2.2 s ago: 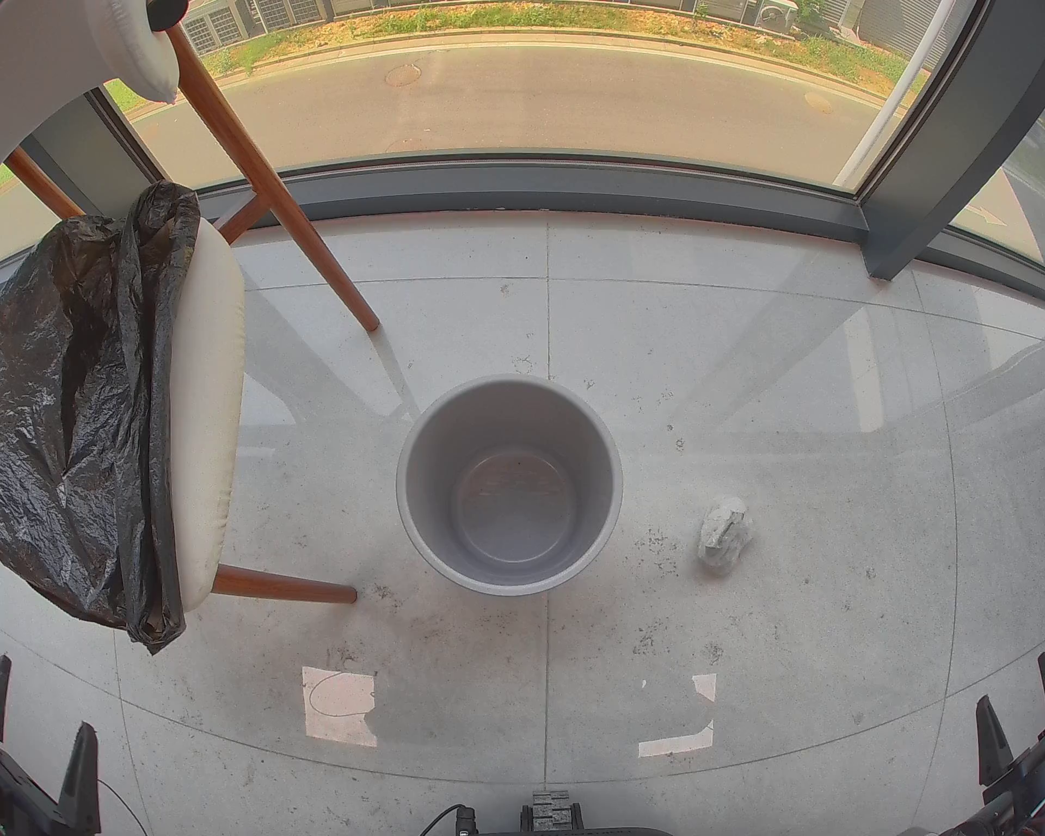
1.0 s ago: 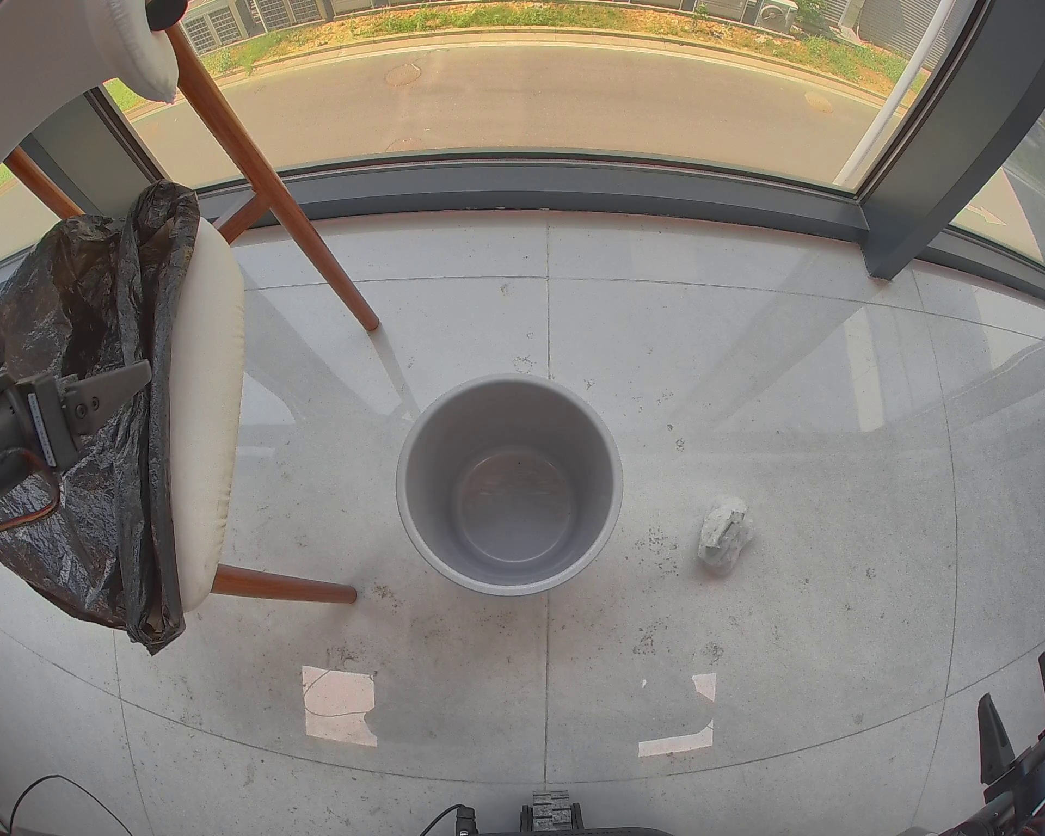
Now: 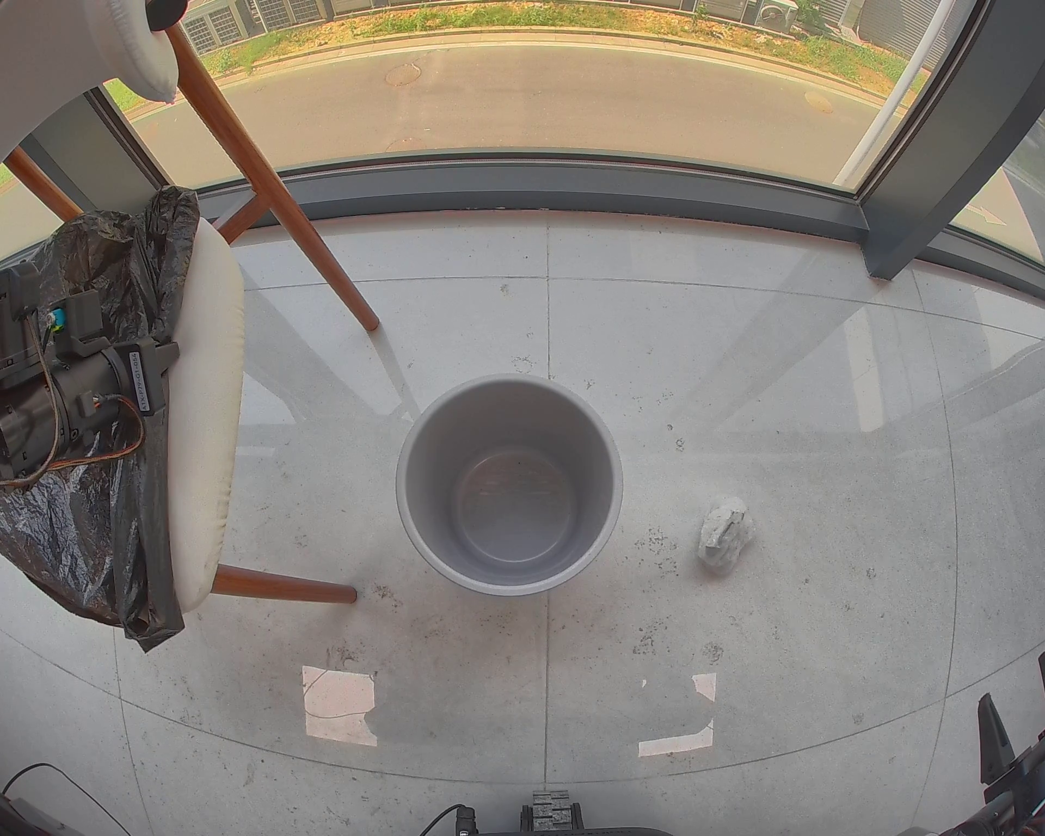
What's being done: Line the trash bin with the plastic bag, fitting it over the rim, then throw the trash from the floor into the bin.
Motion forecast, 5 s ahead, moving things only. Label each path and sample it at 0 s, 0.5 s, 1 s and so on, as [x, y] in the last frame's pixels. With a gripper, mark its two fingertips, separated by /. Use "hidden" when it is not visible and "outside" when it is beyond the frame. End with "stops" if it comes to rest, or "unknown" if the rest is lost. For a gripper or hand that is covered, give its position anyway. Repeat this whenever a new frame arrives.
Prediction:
black plastic bag: [93, 416] [96, 428] [157, 392] [360, 353] [507, 457] [530, 483] [525, 480] stops
robot's left gripper: [170, 356]/[178, 355] [163, 381]/[167, 381] [237, 381]/[241, 384] [458, 385]/[464, 390] [619, 522]/[626, 529] [569, 514]/[573, 520] [564, 467]/[569, 473] [558, 471]/[563, 477] [556, 476]/[560, 482] [550, 486]/[555, 492] [549, 488]/[554, 494]
robot's right gripper: [986, 696]/[1041, 659] [986, 696]/[1041, 659] [986, 696]/[1041, 659] [984, 697]/[1040, 660] [984, 698]/[1040, 660] [983, 698]/[1039, 660] [1013, 671]/outside [990, 540]/[1020, 527] [789, 415]/[854, 428] [664, 371]/[752, 386] [622, 349]/[715, 365]

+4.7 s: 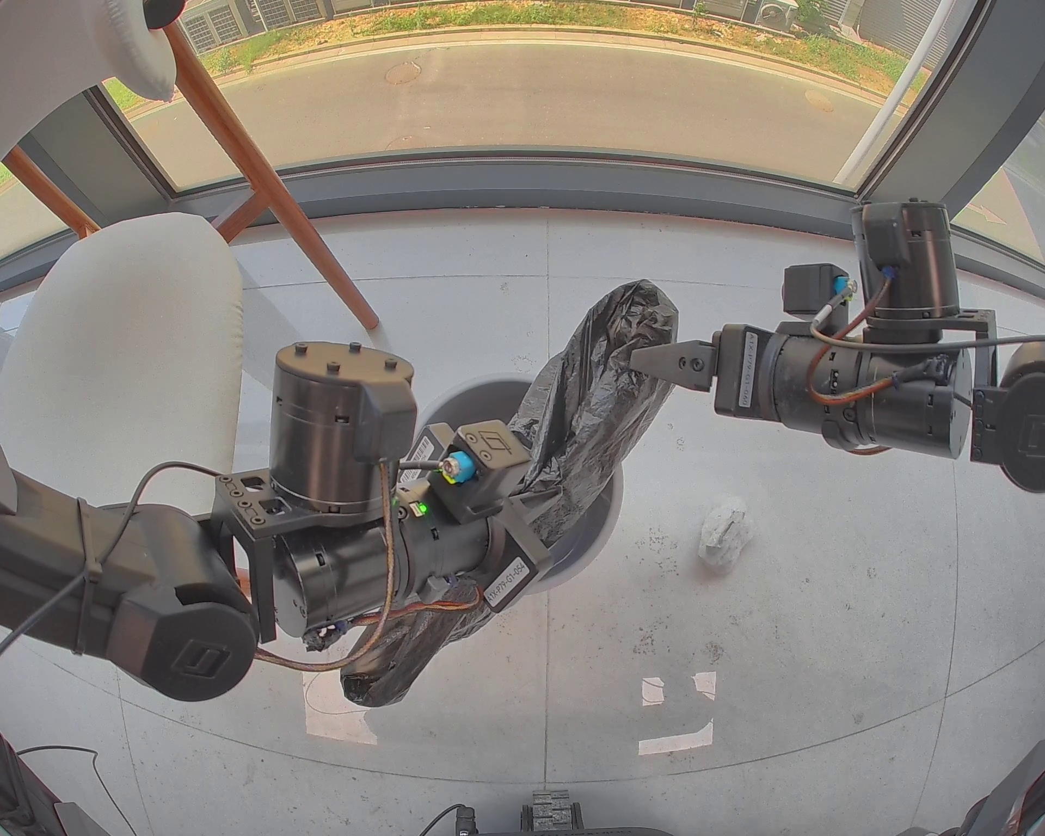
black plastic bag: [522, 487] [522, 487] [525, 492] [528, 496] [520, 496] [511, 493] stops
robot's left gripper: [550, 487]/[554, 493] [548, 492]/[553, 497] [548, 495]/[552, 501] [543, 489]/[548, 495] [536, 476]/[541, 481] [491, 425]/[496, 429] [461, 456]/[466, 461] [476, 451]/[498, 470] [442, 424]/[529, 485] [393, 383]/[486, 429] [402, 434]/[487, 491]
robot's right gripper: [635, 360]/[726, 376] [613, 310]/[707, 333] [611, 342]/[706, 359] [620, 402]/[715, 409] [652, 409]/[656, 409] [594, 340]/[598, 340] [533, 405]/[537, 405] [564, 406]/[568, 406] [590, 425]/[594, 426] [607, 433]/[611, 433] [607, 425]/[611, 425]

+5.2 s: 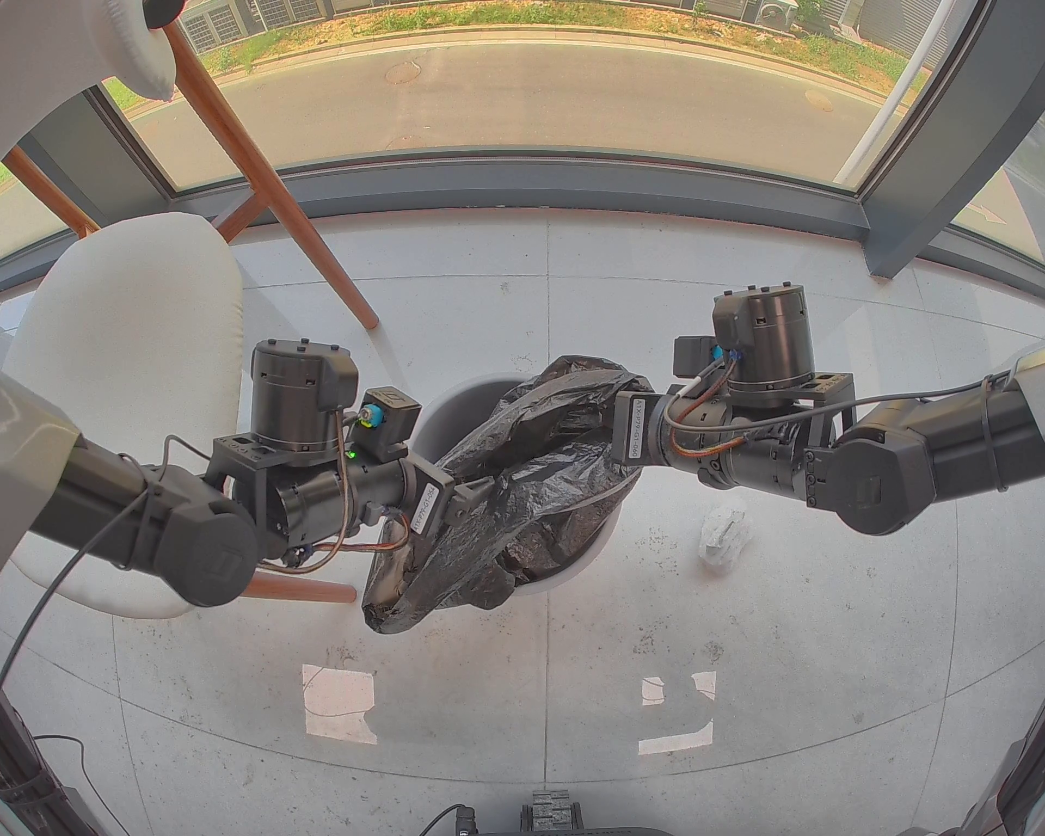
black plastic bag: [503, 491] [500, 486] [499, 480] [501, 472] [503, 465] [505, 461] [506, 458] [507, 460] [508, 465] [509, 471] [513, 477]
robot's left gripper: [404, 430]/[486, 483] [435, 437]/[458, 451] [423, 421]/[427, 423] [421, 361]/[425, 363] [446, 352]/[450, 354] [457, 343]/[460, 344] [459, 339]/[463, 340] [470, 343]/[474, 344] [467, 341]/[471, 342] [445, 331]/[449, 332] [434, 329]/[437, 330]
robot's right gripper: [606, 418]/[609, 419] [602, 418]/[606, 418] [593, 420]/[597, 420] [603, 413]/[606, 413] [644, 414]/[646, 413] [627, 434]/[691, 422] [599, 476]/[669, 509] [523, 466]/[594, 523] [555, 492]/[559, 495] [595, 561]/[599, 563] [623, 570]/[635, 572]

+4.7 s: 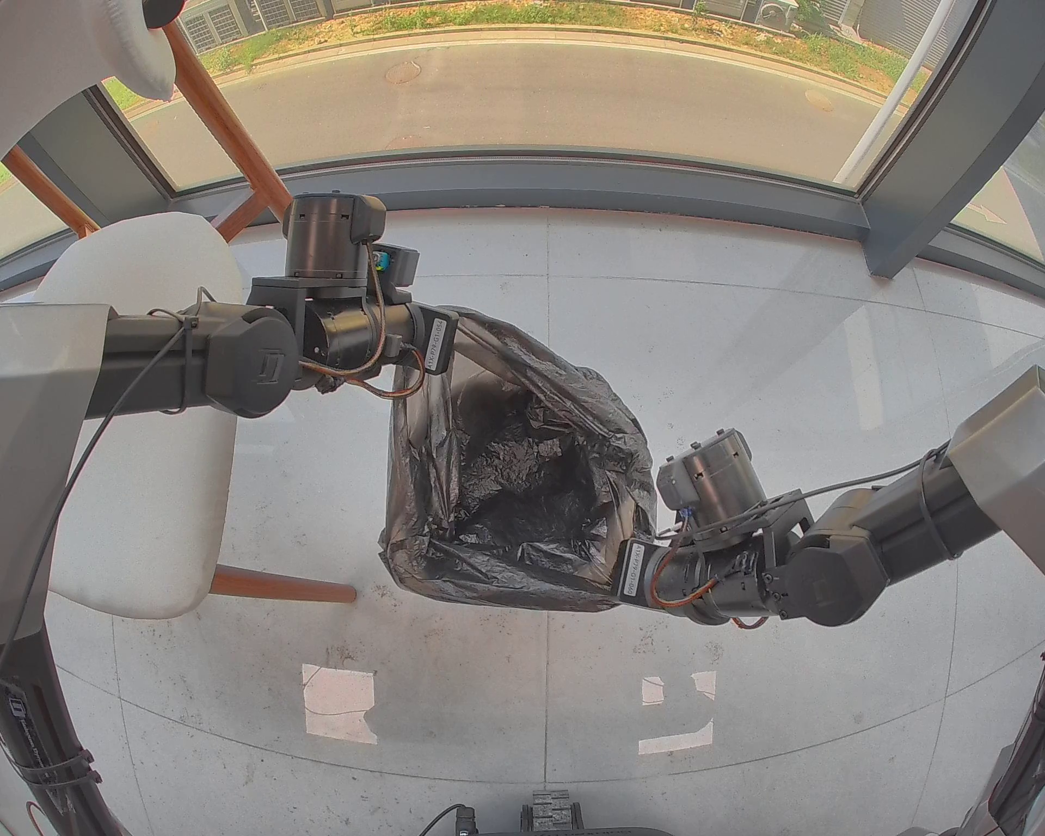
black plastic bag: [509, 474] [516, 480] [522, 487] [523, 489] [524, 492] [525, 491] [527, 489] [527, 488] [527, 491] [522, 485] [516, 478]
robot's left gripper: [434, 322]/[438, 323] [434, 335]/[438, 336] [425, 366]/[428, 368] [388, 354]/[450, 385] [381, 368]/[460, 413] [363, 325]/[442, 366] [369, 332]/[447, 373] [362, 337]/[439, 377] [381, 355]/[459, 399] [387, 361]/[464, 406] [374, 349]/[452, 392]
robot's right gripper: [620, 585]/[624, 585] [606, 566]/[673, 577] [613, 591]/[695, 593] [603, 530]/[684, 540] [613, 466]/[688, 454] [610, 436]/[683, 421] [593, 386]/[665, 369] [571, 369]/[644, 348] [581, 452]/[651, 418] [606, 412]/[609, 411] [588, 347]/[591, 346]

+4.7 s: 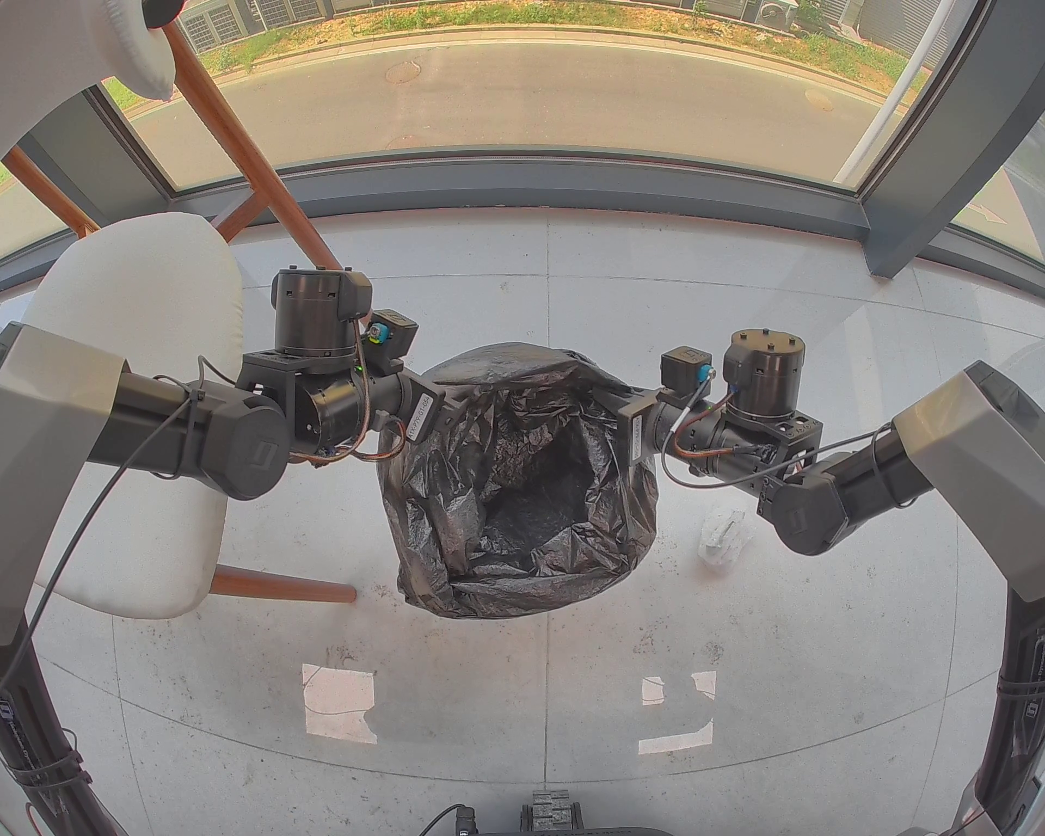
robot's left gripper: [384, 354]/[462, 398] [357, 347]/[434, 389] [343, 348]/[416, 393] [321, 368]/[386, 416] [340, 369]/[411, 415] [344, 371]/[426, 415] [348, 492]/[441, 497] [383, 530]/[410, 528] [364, 560]/[368, 560] [361, 537]/[373, 536] [354, 521]/[449, 526]
robot's right gripper: [595, 391]/[598, 390] [589, 345]/[595, 342] [563, 373]/[630, 349] [607, 392]/[673, 368] [625, 464]/[690, 455] [622, 496]/[689, 487] [621, 496]/[688, 487] [615, 471]/[682, 461] [615, 487]/[682, 476] [624, 476]/[690, 467] [722, 474]/[782, 473]

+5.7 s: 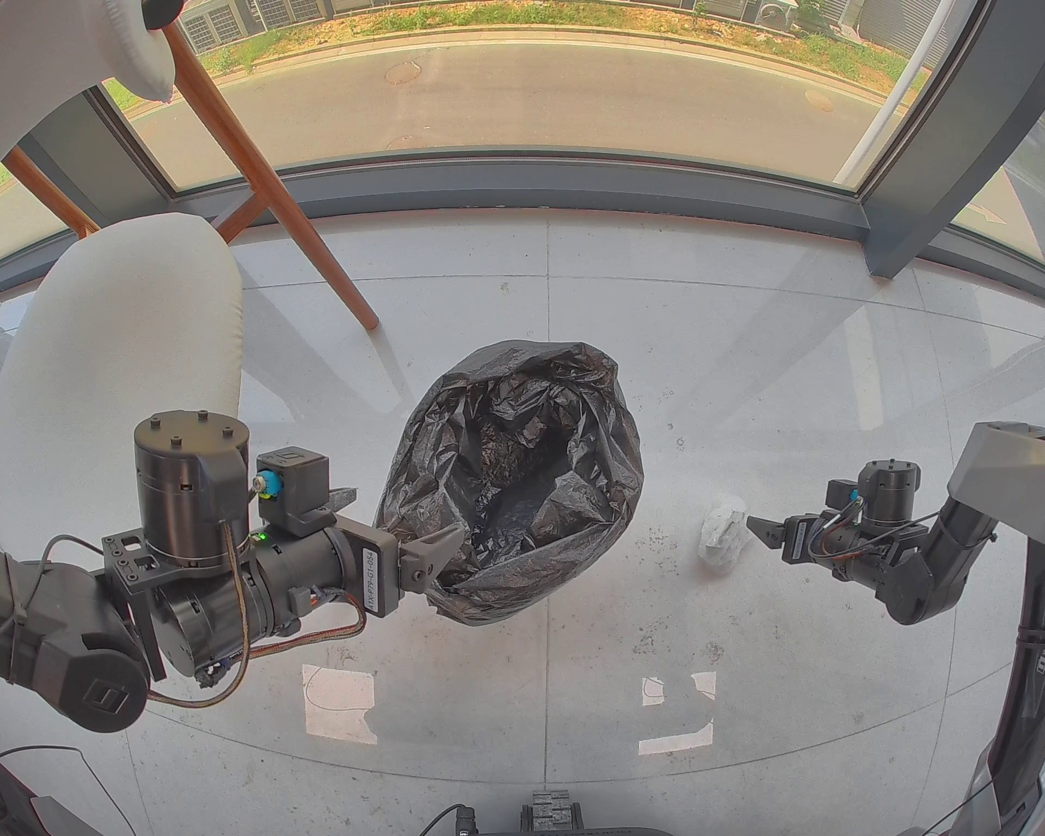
crumpled white trash: [725, 534] [725, 534] [725, 534] [728, 534] [749, 518] [732, 482] [617, 462] [532, 450] [511, 460] [503, 480] [503, 480]
robot's left gripper: [356, 500]/[456, 532] [353, 498]/[453, 532] [351, 499]/[451, 533] [337, 506]/[435, 538] [318, 486]/[416, 517] [314, 451]/[412, 496] [308, 452]/[406, 504] [305, 481]/[398, 555] [298, 461]/[392, 536] [251, 454]/[344, 527] [71, 479]/[150, 523]
robot's right gripper: [749, 522]/[805, 521] [719, 529]/[773, 527] [693, 508]/[748, 512] [711, 513]/[719, 513] [746, 491]/[754, 492] [723, 453]/[733, 452] [591, 415]/[602, 413] [505, 409]/[517, 407] [481, 414]/[540, 405] [648, 264]/[727, 279] [976, 289]/[1022, 317]

